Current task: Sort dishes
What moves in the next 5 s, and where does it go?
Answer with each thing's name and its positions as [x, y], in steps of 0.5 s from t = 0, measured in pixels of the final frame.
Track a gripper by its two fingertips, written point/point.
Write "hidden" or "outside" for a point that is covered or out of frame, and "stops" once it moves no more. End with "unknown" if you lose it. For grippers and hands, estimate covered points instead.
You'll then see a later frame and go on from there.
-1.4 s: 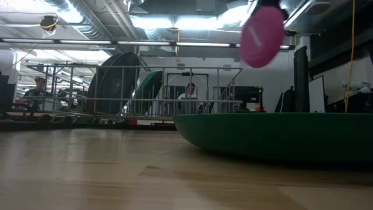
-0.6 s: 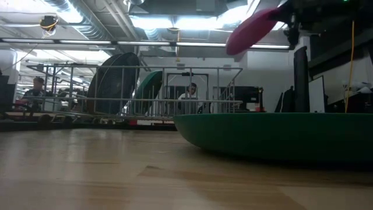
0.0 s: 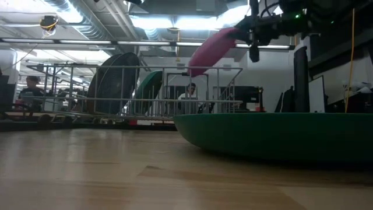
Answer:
pink plate: [212, 51] [210, 63] [207, 75] [203, 85] [199, 87] stops
left gripper: outside outside outside outside outside outside [188, 12]/[197, 4] [197, 30]/[205, 19] [201, 63]/[210, 55] [201, 76]/[211, 69] [201, 83]/[210, 78]
right gripper: [230, 30]/[227, 35] [225, 37]/[225, 44] [221, 45]/[224, 52] [217, 51]/[221, 59] [216, 47]/[218, 55] [222, 20]/[222, 28] [240, 0]/[247, 10] [279, 28]/[299, 31] [308, 64]/[326, 72] [321, 93]/[336, 101] [330, 120]/[343, 126]

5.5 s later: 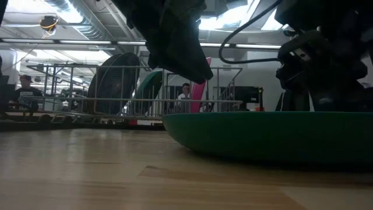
white plate: hidden hidden hidden [231, 96] [214, 46] [209, 5] [202, 0] [188, 4] [174, 28] [169, 48] [169, 52]
green plate: [283, 136] [265, 138] [252, 138] [241, 138] [239, 138] stops
left gripper: [201, 83]/[210, 78] [201, 83]/[210, 78] [205, 49]/[215, 43] [207, 21]/[219, 14] outside outside outside outside outside outside outside
right gripper: [323, 121]/[337, 127] [304, 119]/[315, 123] [291, 110]/[300, 110] [276, 91]/[284, 89] [249, 36]/[260, 35] outside outside outside [175, 13]/[177, 17] [176, 19]/[177, 22] [176, 22]/[177, 25]

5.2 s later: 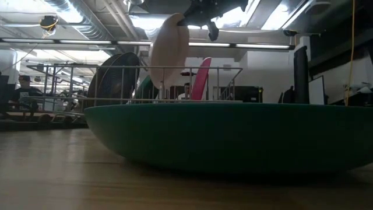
white plate: [169, 52] [171, 58] [171, 60] [170, 62] [169, 68] [167, 78] [165, 81] [167, 82] [164, 81] stops
right gripper: [176, 21]/[177, 25] [179, 25]/[178, 29] [180, 24]/[180, 28] [181, 23]/[181, 28] [180, 29]/[180, 34] [177, 39]/[177, 45] [168, 46]/[174, 54] [166, 49]/[174, 56] [170, 43]/[177, 50] [173, 38]/[179, 46] outside

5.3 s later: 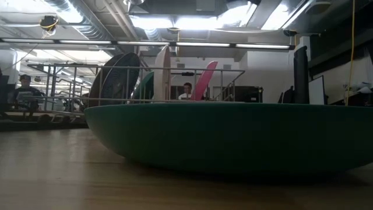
green plate: [237, 138] [237, 138] [237, 138] [237, 138] [237, 138] [245, 138] [250, 128] [226, 73] [211, 17] hidden hidden
right gripper: outside outside outside [293, 118]/[301, 115] [291, 128]/[297, 124] [283, 129]/[288, 125] [259, 107]/[265, 103] [230, 50]/[237, 46] [220, 5]/[227, 1] outside outside

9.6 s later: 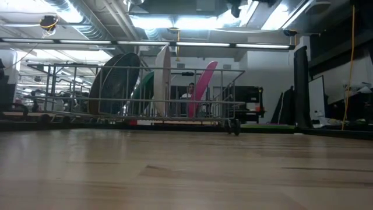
green plate: hidden hidden hidden hidden hidden hidden hidden hidden [196, 25] [195, 47] [191, 70]
right gripper: outside [207, 0]/[211, 8] [207, 0]/[212, 7] outside outside outside outside outside [206, 8]/[208, 13] [202, 29]/[205, 34] [196, 52]/[199, 56]

